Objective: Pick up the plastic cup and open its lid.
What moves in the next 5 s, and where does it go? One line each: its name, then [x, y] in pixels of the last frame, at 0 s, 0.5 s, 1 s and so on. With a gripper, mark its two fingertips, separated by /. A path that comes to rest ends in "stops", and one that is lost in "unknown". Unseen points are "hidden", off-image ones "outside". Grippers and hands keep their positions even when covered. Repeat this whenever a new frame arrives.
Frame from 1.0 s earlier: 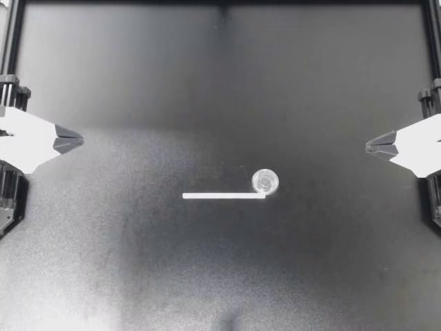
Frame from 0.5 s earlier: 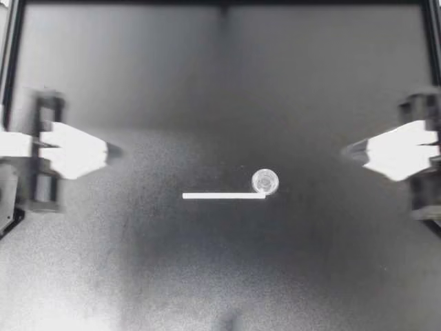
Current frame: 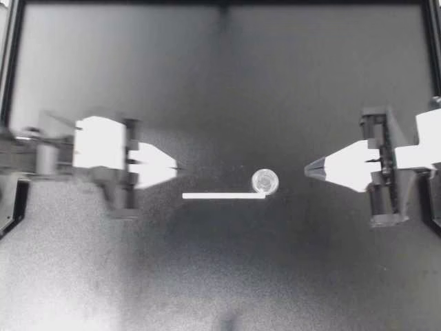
small clear plastic cup with lid: [265, 181] [265, 181] [265, 181] [265, 181] [264, 181] [262, 184] [258, 183] [257, 184] [233, 173] [227, 165] [220, 156]
robot's left gripper: [176, 173]/[176, 173] [208, 171]/[208, 190] [228, 173]/[228, 204] [243, 175]/[243, 205] [248, 174]/[248, 204] [255, 173]/[255, 203] [257, 175]/[257, 202] [254, 181]/[255, 197] [230, 173]/[230, 191] [209, 157]/[208, 176] [212, 155]/[211, 174]
robot's right gripper: [310, 169]/[310, 169] [291, 177]/[291, 177] [274, 179]/[274, 179] [273, 181]/[273, 181] [276, 181]/[276, 181] [274, 183]/[274, 183] [271, 185]/[271, 185] [274, 183]/[274, 183] [269, 163]/[269, 163] [251, 183]/[247, 152] [241, 167]/[240, 143]

